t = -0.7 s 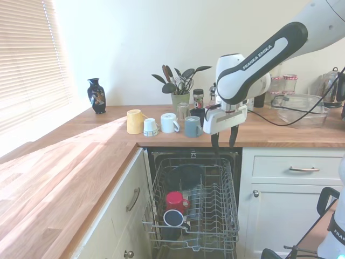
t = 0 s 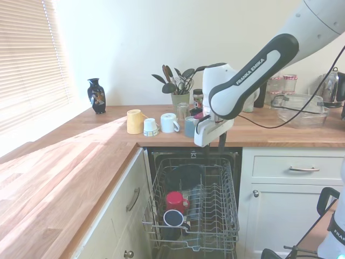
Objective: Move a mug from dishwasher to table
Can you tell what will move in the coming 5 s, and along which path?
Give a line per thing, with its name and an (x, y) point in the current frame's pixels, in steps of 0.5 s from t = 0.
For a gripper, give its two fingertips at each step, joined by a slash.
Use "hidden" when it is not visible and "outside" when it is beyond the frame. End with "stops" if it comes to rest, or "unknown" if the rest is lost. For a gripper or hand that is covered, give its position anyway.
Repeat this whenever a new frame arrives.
robot gripper: (208, 164)/(220, 156) (197, 180)/(207, 171) (186, 196)/(194, 186) (185, 202)/(191, 191) (186, 206)/(191, 194) (183, 212)/(187, 199) (181, 212)/(186, 199) (181, 214)/(185, 201) (181, 217)/(184, 204) (181, 215)/(183, 206) (181, 215)/(183, 207)

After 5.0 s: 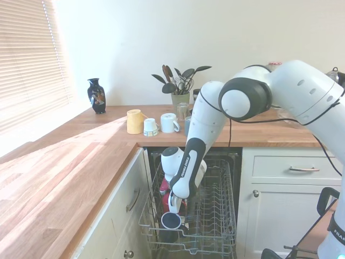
red mug: (172, 204) (169, 197) (166, 190) (162, 183) (171, 165) (180, 148) (196, 139) (213, 132) (218, 131) (213, 128) (213, 127)
robot gripper: (181, 215)/(183, 207) (177, 208)/(180, 199) (174, 200)/(176, 192) (170, 193)/(173, 185) (180, 175)/(183, 168) (189, 157)/(193, 151) (204, 148)/(208, 143) (220, 141)/(225, 138) (225, 141)/(229, 137) (219, 137)/(223, 134) (218, 137)/(223, 133)

